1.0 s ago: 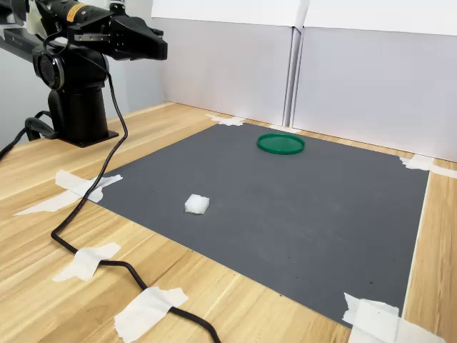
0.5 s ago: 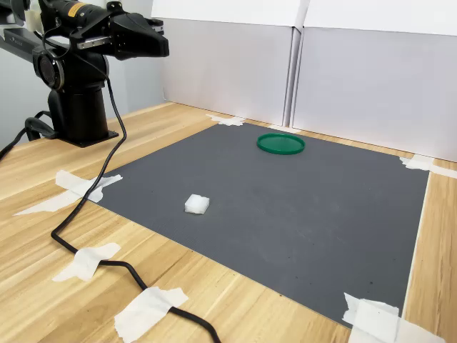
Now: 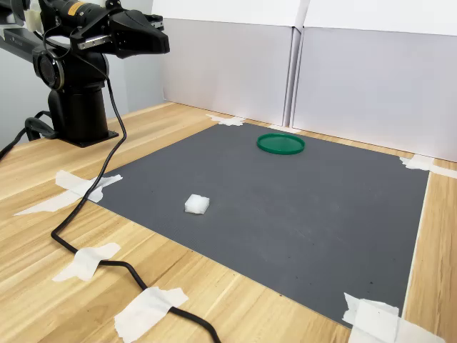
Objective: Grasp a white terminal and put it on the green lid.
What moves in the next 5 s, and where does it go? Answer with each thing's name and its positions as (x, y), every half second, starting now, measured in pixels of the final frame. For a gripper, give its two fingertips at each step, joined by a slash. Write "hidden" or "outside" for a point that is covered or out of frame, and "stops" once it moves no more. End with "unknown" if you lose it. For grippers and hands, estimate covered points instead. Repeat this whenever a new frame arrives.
white terminal block: (197, 204) (197, 204) (197, 204) (197, 204) (197, 204) (197, 204) (197, 204) (197, 204) (197, 204) (201, 200) (219, 180)
black robot gripper: (167, 45)/(169, 43) (167, 51)/(169, 49) (166, 52)/(168, 50) (158, 54)/(161, 52) (150, 67)/(156, 63) (157, 104)/(169, 94) (165, 140)/(182, 125) (173, 172)/(192, 154) (181, 198)/(199, 177) (192, 213)/(207, 192) (215, 191)/(223, 176)

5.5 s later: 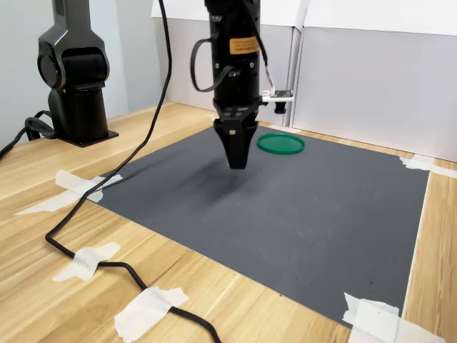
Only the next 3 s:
white terminal block: (236, 160) (279, 124) (285, 131) (284, 138) stops
black robot gripper: (238, 168)/(239, 159) (286, 130)/(281, 124) (291, 137)/(286, 131) (307, 73)/(300, 69) outside outside (160, 51)/(162, 49)

